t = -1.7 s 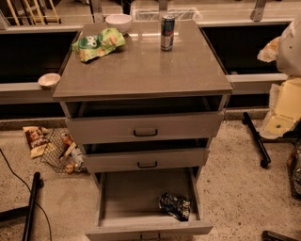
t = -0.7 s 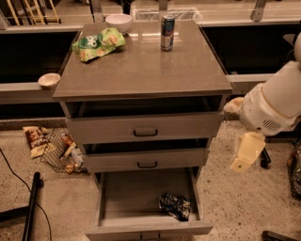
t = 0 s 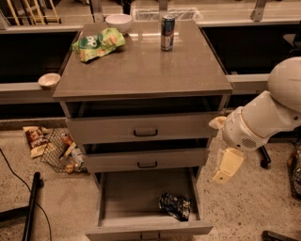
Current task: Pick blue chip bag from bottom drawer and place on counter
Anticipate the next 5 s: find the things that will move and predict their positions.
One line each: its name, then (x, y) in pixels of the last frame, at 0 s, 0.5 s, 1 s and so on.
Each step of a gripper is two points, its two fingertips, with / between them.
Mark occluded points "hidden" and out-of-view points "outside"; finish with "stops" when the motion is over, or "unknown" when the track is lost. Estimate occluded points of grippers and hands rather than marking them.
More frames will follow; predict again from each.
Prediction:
robot gripper with yellow fingers: (210, 124)/(215, 181) (203, 136)/(208, 189) (196, 147)/(200, 198) (190, 156)/(192, 204) (186, 163)/(188, 206) (184, 168)/(185, 208) (182, 170)/(181, 208) (179, 173)/(176, 209) (176, 177)/(172, 210) (173, 180)/(168, 212) (170, 185)/(166, 211)

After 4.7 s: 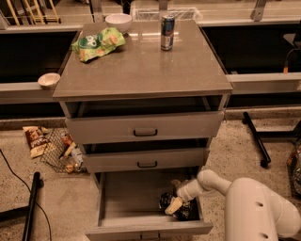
blue chip bag: (175, 206) (176, 206) (176, 206) (178, 205) (187, 203) (194, 201) (196, 199) (199, 193) (201, 188) (202, 186) (206, 177)
robot gripper with yellow fingers: (172, 182)/(166, 212) (169, 187)/(166, 210) (167, 192)/(166, 208) (166, 195)/(167, 207) (175, 193)/(175, 204) (183, 191)/(182, 201) (184, 188)/(183, 200) (187, 184)/(186, 198) (190, 181)/(189, 198) (191, 179)/(190, 197) (195, 171)/(195, 189)

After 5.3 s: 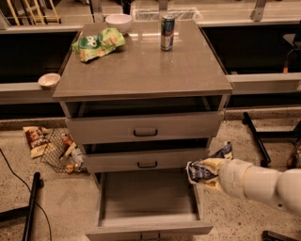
blue chip bag: (210, 168) (213, 153) (216, 138) (204, 117) (187, 88) (172, 69) (163, 67) (163, 61) (169, 52) (177, 43) (185, 43)
robot gripper with yellow fingers: (199, 163)/(199, 182) (200, 150)/(202, 169) (202, 137)/(206, 157) (190, 119)/(196, 139) (174, 92)/(182, 111) (161, 75)/(170, 93) (152, 73)/(162, 91) (152, 68)/(163, 84) (159, 59)/(170, 73) (168, 47)/(178, 62) (174, 45)/(183, 60)

